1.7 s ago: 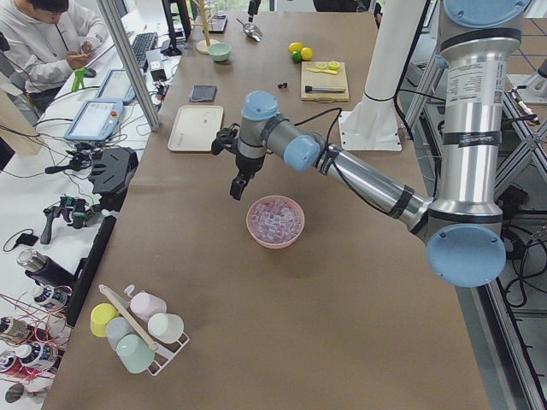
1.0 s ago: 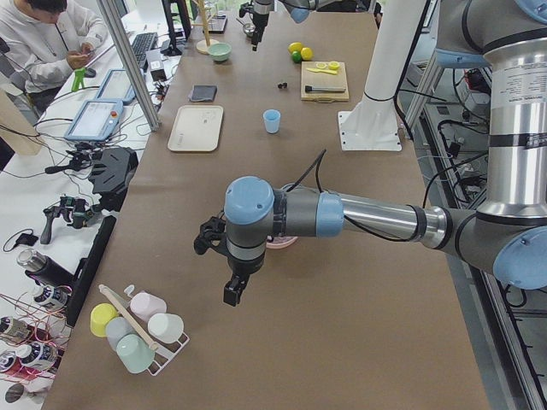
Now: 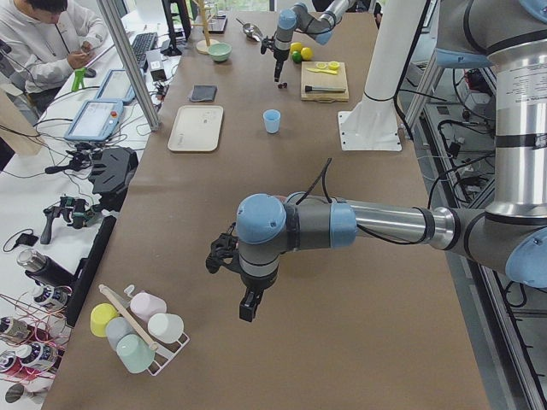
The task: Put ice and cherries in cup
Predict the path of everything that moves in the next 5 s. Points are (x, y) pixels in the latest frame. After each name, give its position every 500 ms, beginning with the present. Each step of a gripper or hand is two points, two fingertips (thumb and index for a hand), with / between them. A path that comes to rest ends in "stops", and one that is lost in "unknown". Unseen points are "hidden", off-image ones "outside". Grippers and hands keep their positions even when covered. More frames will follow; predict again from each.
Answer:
dark cherries: (282, 85) (282, 85) (282, 85) (282, 85) (279, 86) (275, 88) (272, 92) (272, 102) (272, 113) (272, 118) hidden
hand on the left: (84, 54)/(89, 56) (83, 53)/(89, 55) (83, 52)/(89, 55) (82, 51)/(88, 54) (82, 52)/(88, 54) (83, 53)/(88, 56) (83, 55)/(88, 58) (83, 59)/(88, 62) (84, 62)/(87, 67) stops
hand on the right: (85, 48)/(90, 53) (85, 47)/(90, 52) (85, 47)/(90, 52) (85, 48)/(90, 53) (85, 48)/(90, 53) (85, 47)/(90, 52) (84, 47)/(88, 53) (84, 49)/(85, 55) (83, 50)/(81, 56) stops
robot's left gripper: (251, 315)/(264, 282) (251, 315)/(265, 282) (253, 316)/(267, 283) (254, 316)/(268, 284) (254, 317)/(268, 284) (254, 317)/(268, 284) (254, 317)/(268, 284) (254, 316)/(268, 284) (255, 317)/(268, 284) (255, 317)/(269, 284) (265, 323)/(277, 290)
robot's right gripper: (277, 84)/(279, 74) (281, 84)/(282, 77) (282, 85)/(283, 80) (282, 85)/(283, 80) (280, 82)/(281, 82) (275, 82)/(275, 82) (272, 89)/(272, 89) (275, 98)/(275, 98) (275, 103)/(275, 102) (276, 106)/(276, 98) (274, 100)/(274, 90)

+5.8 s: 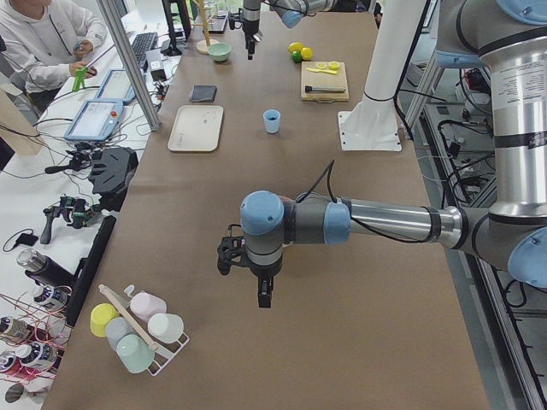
green-handled reacher tool: (89, 68) (89, 68) (89, 68) (89, 68) (84, 62) (77, 52) (70, 47) (64, 53) (60, 48) (55, 44) (52, 39)
hand on the left: (84, 65)/(87, 69) (84, 65)/(88, 69) (84, 65)/(88, 69) (80, 63)/(84, 68) (71, 59)/(75, 64) (59, 54)/(63, 59) (49, 56)/(55, 61) (47, 69)/(53, 73) (54, 66)/(60, 70) (61, 63)/(66, 67) (67, 59)/(73, 64)
hand on the right: (80, 47)/(74, 53) (74, 47)/(74, 55) (70, 52)/(76, 59) (72, 56)/(79, 60) (72, 52)/(78, 57) (70, 47)/(76, 53) (68, 45)/(71, 53) (64, 47)/(62, 56) (57, 36)/(53, 43) (50, 24)/(45, 31) (44, 13)/(38, 18)
robot's left gripper: (263, 297)/(266, 266) (258, 281)/(260, 252) (261, 285)/(262, 256) (264, 294)/(263, 263) (269, 304)/(268, 271) stops
robot's right gripper: (249, 56)/(247, 46) (255, 18)/(251, 10) (271, 7)/outside (273, 7)/outside (274, 11)/(272, 3) (275, 11)/(273, 5) (280, 4)/outside stops

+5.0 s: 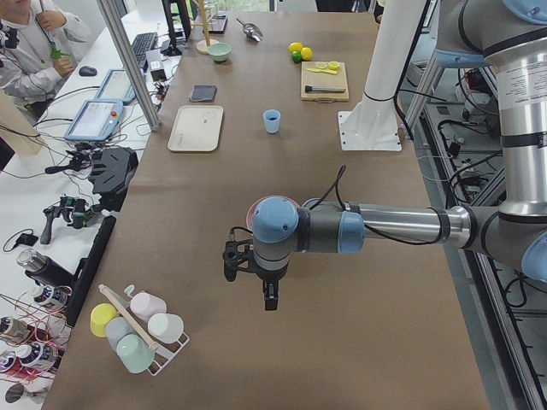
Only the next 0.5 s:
hand on the left: (67, 60)/(73, 65) (73, 52)/(79, 56)
hand on the right: (44, 14)/(38, 19) (50, 5)/(44, 9)

